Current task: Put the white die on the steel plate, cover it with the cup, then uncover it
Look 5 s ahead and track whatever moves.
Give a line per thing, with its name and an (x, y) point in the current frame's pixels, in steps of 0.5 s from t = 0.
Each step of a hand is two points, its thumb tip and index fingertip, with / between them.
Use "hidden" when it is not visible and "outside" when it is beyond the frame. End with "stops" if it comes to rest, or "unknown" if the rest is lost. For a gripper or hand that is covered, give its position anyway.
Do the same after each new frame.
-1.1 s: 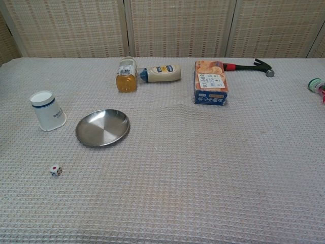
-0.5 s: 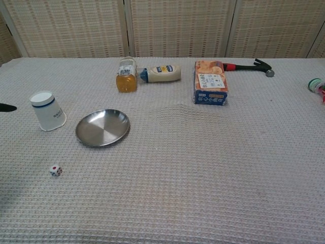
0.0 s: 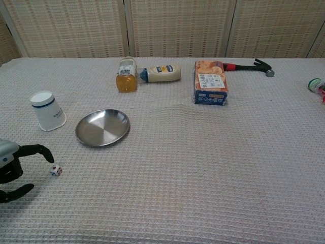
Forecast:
white die: (56, 171) (56, 174) (56, 174) (60, 156) (74, 133) (93, 123) (104, 125) stops
white paper cup with blue stripe: (48, 111) (48, 111) (48, 111) (48, 111) (48, 111) (48, 111) (48, 111) (48, 111) (48, 111) (47, 111) (55, 107)
left robot hand: (32, 186)/(52, 162) (48, 182)/(62, 164) (53, 180)/(62, 168) (60, 162)/(65, 152) (75, 139)/(80, 130) (91, 125)/(98, 110) (91, 120)/(108, 84) (38, 102)/(55, 63) (37, 112)/(52, 88) (40, 112)/(52, 94) (48, 108)/(60, 90)

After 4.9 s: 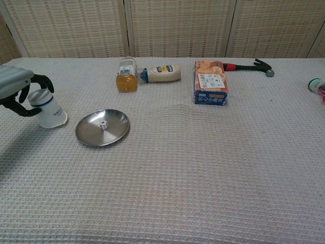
white die: (104, 125) (104, 125) hidden hidden hidden hidden hidden hidden hidden (97, 132) (97, 132)
white paper cup with blue stripe: (48, 109) (83, 101) (106, 112) (98, 115) (92, 118) (95, 119) (93, 117) (89, 116) (73, 121) (30, 123) (22, 135)
round steel plate: (103, 128) (103, 128) (103, 128) (103, 128) (103, 128) (100, 127) (96, 127) stops
left robot hand: (41, 110)/(53, 92) (75, 101)/(86, 82) (100, 113)/(112, 94) (92, 118)/(106, 99) (86, 119)/(101, 101) (89, 120)/(103, 102) (86, 119)/(101, 101) (82, 117)/(97, 99) (65, 123)/(81, 104) (21, 125)/(38, 106) (13, 137)/(31, 117)

